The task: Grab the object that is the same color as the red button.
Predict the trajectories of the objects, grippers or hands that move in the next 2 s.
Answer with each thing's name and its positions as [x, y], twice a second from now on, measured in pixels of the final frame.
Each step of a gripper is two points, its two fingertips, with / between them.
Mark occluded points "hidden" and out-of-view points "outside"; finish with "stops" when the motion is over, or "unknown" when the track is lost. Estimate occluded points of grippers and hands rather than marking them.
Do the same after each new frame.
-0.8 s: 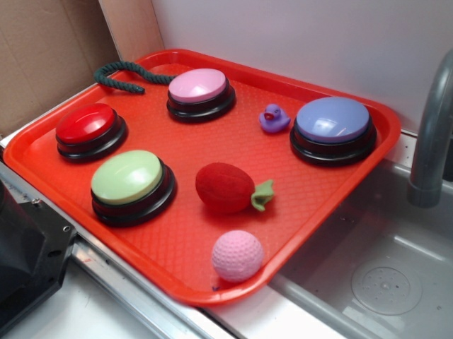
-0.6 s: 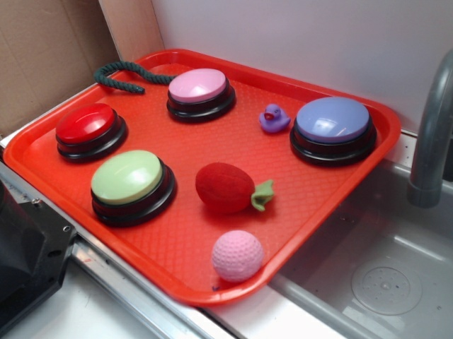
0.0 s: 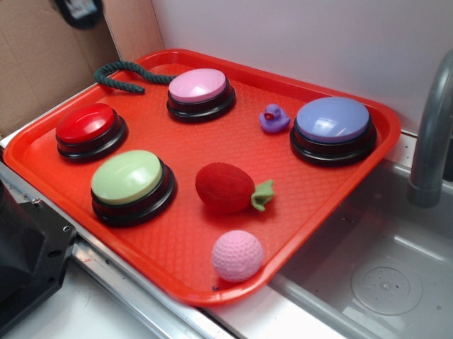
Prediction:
red plush strawberry: [229, 189] [229, 189] [229, 190] [226, 193] [222, 197]
robot's right gripper: [75, 3]/[95, 25] [178, 82]/[192, 123] [218, 140]/[230, 184] [225, 189]/[228, 230] [204, 183]/[212, 211]

